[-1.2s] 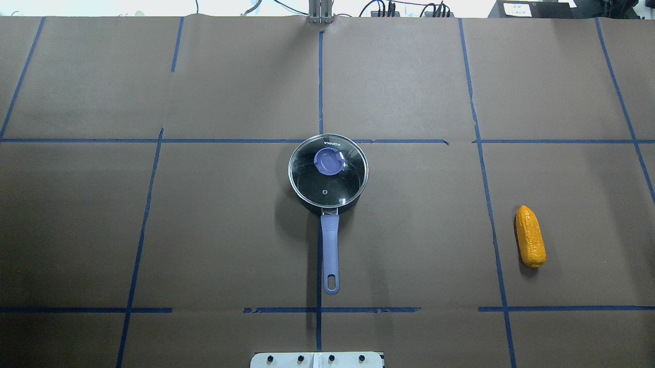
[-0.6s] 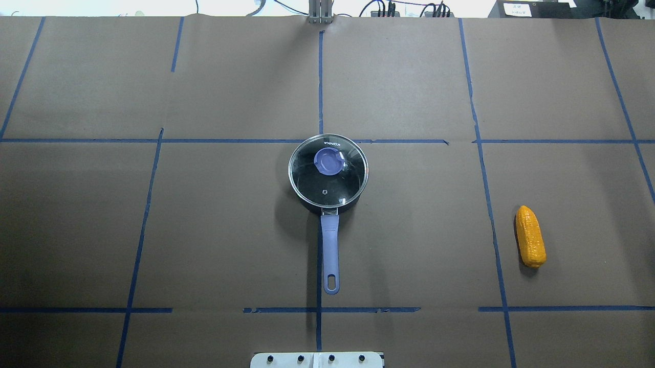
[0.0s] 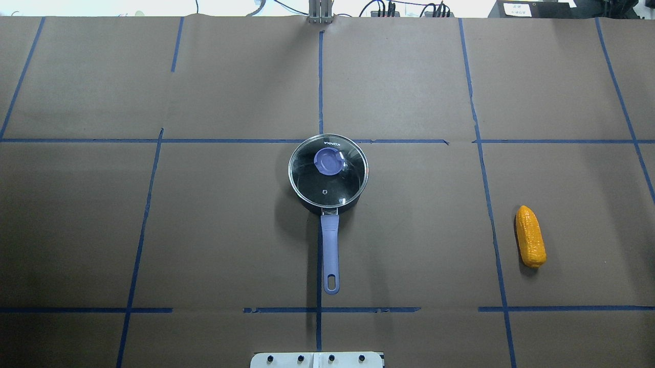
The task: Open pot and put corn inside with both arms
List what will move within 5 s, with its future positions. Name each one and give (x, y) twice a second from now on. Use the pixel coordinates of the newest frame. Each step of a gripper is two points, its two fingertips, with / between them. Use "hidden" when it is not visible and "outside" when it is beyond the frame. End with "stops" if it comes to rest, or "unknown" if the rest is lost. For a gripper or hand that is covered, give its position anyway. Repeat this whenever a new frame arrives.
robot's left gripper: outside outside outside outside outside (76, 136)/(133, 144) (213, 168)/(265, 167) (280, 169)/(326, 167) (303, 163)/(345, 161) stops

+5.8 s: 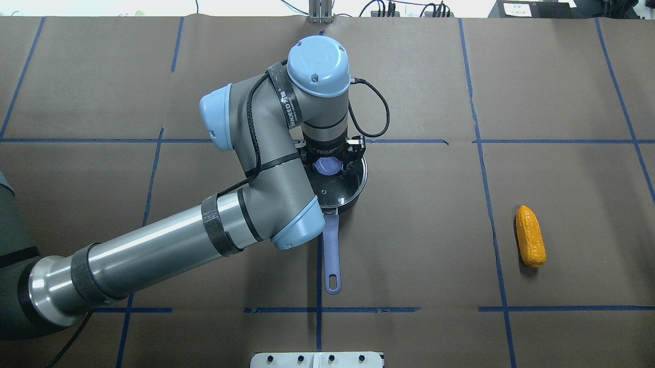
glass lid with blue knob: (326, 172) (314, 170) (300, 167) (259, 168) (236, 177) (225, 184) (220, 189) (218, 191) stops
robot's left gripper: (314, 168)/(342, 166) (317, 164)/(347, 162) (285, 163)/(316, 160) (232, 166)/(263, 166) (212, 176)/(242, 178) (210, 182)/(238, 183) (202, 186)/(229, 188) (201, 188)/(227, 190) (198, 190)/(226, 192) (194, 188)/(231, 190) (174, 177)/(215, 176)
robot's right gripper: outside outside outside outside outside (602, 125)/(639, 132) (575, 147)/(613, 154) (562, 166)/(601, 172) (562, 173)/(601, 180) (562, 175)/(601, 181) (543, 191)/(582, 196)

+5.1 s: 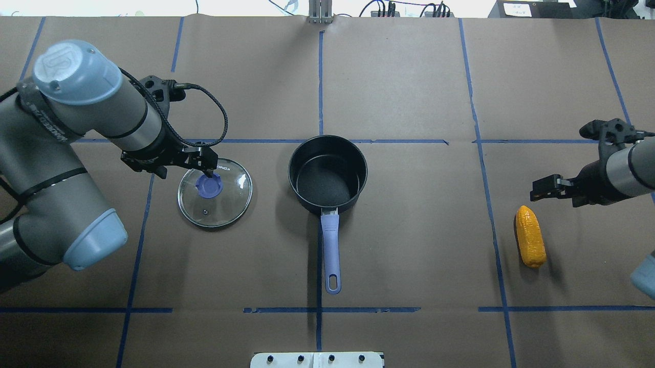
yellow corn cob: (530, 236) (530, 236) (530, 236) (529, 235) (521, 229) (456, 190) (366, 170) (353, 173) (341, 175) (332, 177) (330, 178)
robot's left gripper: (167, 174)/(210, 173) (146, 163)/(192, 161) (138, 159)/(185, 157) (108, 161)/(156, 160) (39, 148)/(90, 150) outside outside outside outside outside outside
robot's right gripper: (533, 197)/(573, 203) (509, 227)/(548, 230) (511, 239)/(550, 241) (516, 241)/(543, 242) (513, 231)/(529, 232) (449, 189)/(466, 191) (347, 171)/(365, 173) (324, 171)/(341, 172) (319, 169)/(343, 171) (309, 165)/(350, 170) (322, 146)/(364, 150)

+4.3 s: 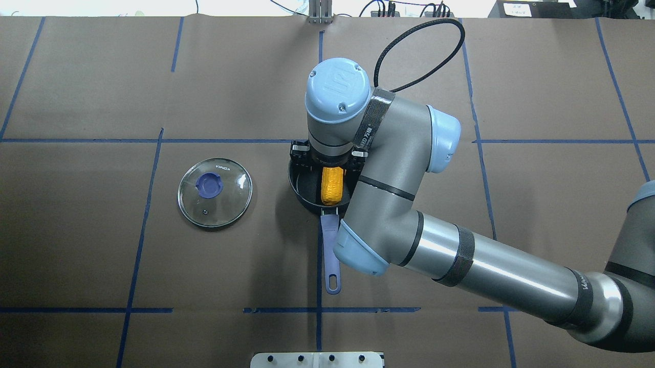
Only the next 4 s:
robot's right gripper: (311, 167)/(350, 170) (310, 158)/(352, 163) (370, 124)/(413, 127) (493, 99)/(535, 95) (625, 119)/outside outside outside outside outside

